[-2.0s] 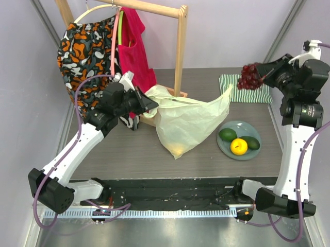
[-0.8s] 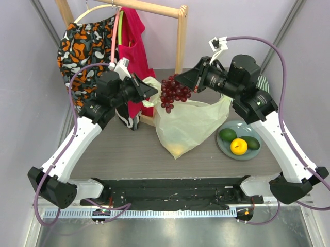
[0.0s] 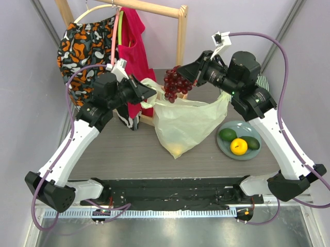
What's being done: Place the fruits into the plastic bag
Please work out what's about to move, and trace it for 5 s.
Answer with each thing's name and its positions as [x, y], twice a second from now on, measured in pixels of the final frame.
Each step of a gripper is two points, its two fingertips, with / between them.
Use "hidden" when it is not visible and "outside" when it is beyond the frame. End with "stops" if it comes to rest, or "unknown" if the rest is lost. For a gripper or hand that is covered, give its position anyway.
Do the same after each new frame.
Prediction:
bunch of red grapes: [177, 83] [177, 95] [181, 103] [188, 98] [188, 94] [187, 102] [187, 109] [186, 106] [184, 99] [183, 102] [180, 115]
pale green plastic bag: [185, 119] [182, 119] [181, 119] [181, 119] [180, 119] [179, 119] [178, 119] [178, 118] [177, 118] [175, 119] [169, 122]
robot's right gripper: [178, 69]/[178, 69] [177, 87]/[177, 87] [185, 93]/[185, 93] [195, 87]/[195, 87] [189, 78]/[189, 78] [190, 93]/[190, 93] [189, 100]/[189, 100] [187, 97]/[187, 97] [185, 87]/[185, 87] [185, 94]/[185, 94] [189, 109]/[189, 109]

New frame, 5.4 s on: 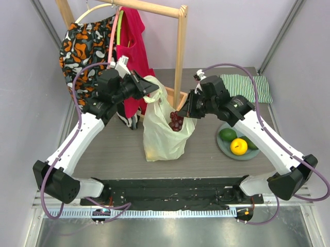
bunch of red grapes: [177, 121] [165, 132] [155, 131] [148, 128] [151, 125] [157, 123] [166, 130] [166, 130] [166, 130] [166, 130] hidden
pale green plastic bag: [166, 124] [159, 126] [151, 128] [150, 127] [152, 125] [156, 124] [156, 129] [156, 129] [156, 129] [161, 124] [171, 121]
robot's left gripper: [158, 86]/[158, 86] [158, 86]/[158, 86] [158, 86]/[158, 86] [160, 87]/[160, 87] [159, 86]/[159, 86] [155, 85]/[155, 85] [153, 85]/[153, 85] [153, 84]/[153, 84] [153, 85]/[153, 85] [150, 86]/[150, 86] [144, 81]/[144, 81]
robot's right gripper: [179, 114]/[179, 114] [166, 126]/[166, 126] [152, 118]/[153, 118] [144, 121]/[145, 121] [152, 117]/[152, 117] [155, 122]/[157, 122] [152, 117]/[166, 113] [184, 130]/[200, 129] [185, 142]/[198, 141] [185, 113]/[185, 113] [199, 91]/[199, 91]

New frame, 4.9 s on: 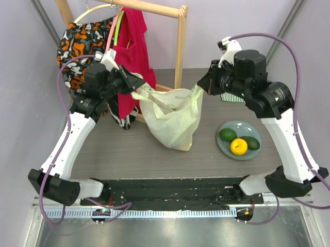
bunch of red grapes: hidden [167, 137] [167, 142] [166, 145] stops
pale green plastic bag: [171, 116] [169, 129] [167, 133] stops
round green lime: [228, 135] [228, 135] [228, 135] [228, 135] [228, 135] [228, 134] [228, 133] [229, 128] [225, 117] [189, 92] [155, 111]
robot's left gripper: [145, 81]/[145, 81] [145, 85]/[145, 85] [146, 85]/[146, 85] [145, 87]/[145, 87] [146, 87]/[146, 87] [146, 87]/[146, 87] stops
robot's right gripper: [198, 82]/[199, 82] [195, 96]/[204, 95] [206, 79]/[228, 80] [219, 126]/[239, 129] [220, 133]/[239, 136] [220, 132]/[237, 134] [221, 132]/[236, 134] [221, 129]/[236, 131] [222, 113]/[237, 116] [181, 90]/[195, 88] [151, 113]/[162, 105]

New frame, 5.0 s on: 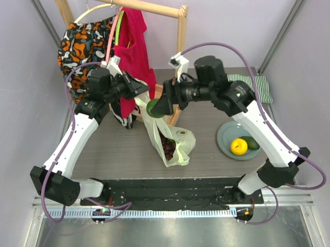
round green lime: [156, 108] [153, 134] [170, 136] [180, 130] [175, 133] [171, 137] [171, 143] stops
robot's right gripper: [153, 110]/[163, 103] [143, 146]/[154, 132] [162, 142]/[175, 131] [174, 131]/[189, 122] [167, 135]/[182, 127] [163, 138]/[179, 129] [162, 137]/[179, 128] [149, 124]/[163, 113] [185, 76]/[203, 76] [220, 117]/[239, 123] [229, 138]/[248, 145]

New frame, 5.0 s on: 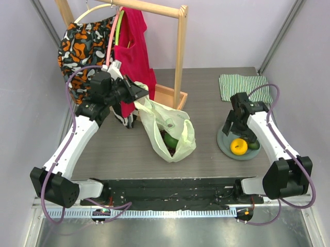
yellow-orange round fruit: [239, 147] [239, 147] [237, 146] [228, 134] [203, 85] [164, 106] [168, 126] [175, 134] [172, 137] [171, 137] [167, 148]
robot's right gripper: [229, 135]/[248, 143] [231, 144]/[249, 151] [232, 145]/[247, 149] [224, 137]/[239, 142] [205, 80]/[216, 84] [150, 105]/[159, 100] [162, 131]/[175, 124] [172, 131]/[186, 123] [165, 142]/[178, 132] [164, 141]/[178, 131] [162, 141]/[177, 130]

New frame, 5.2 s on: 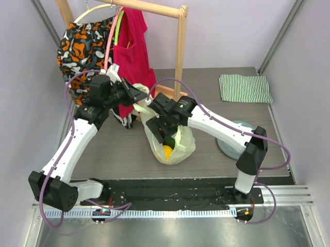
dark green avocado: hidden hidden [250, 144] [250, 144] [249, 143] [246, 142] [244, 141] [242, 139] [236, 104] [186, 77] [155, 116]
robot's right gripper: [160, 141]/[176, 130] [149, 121]/[163, 110] [198, 85]/[217, 88] [243, 122]/[256, 137] [254, 137]/[260, 155] [249, 137]/[253, 154] [245, 134]/[248, 151] [244, 136]/[246, 148] [238, 94]/[244, 104] [178, 71]/[188, 70] [148, 116]/[159, 109]

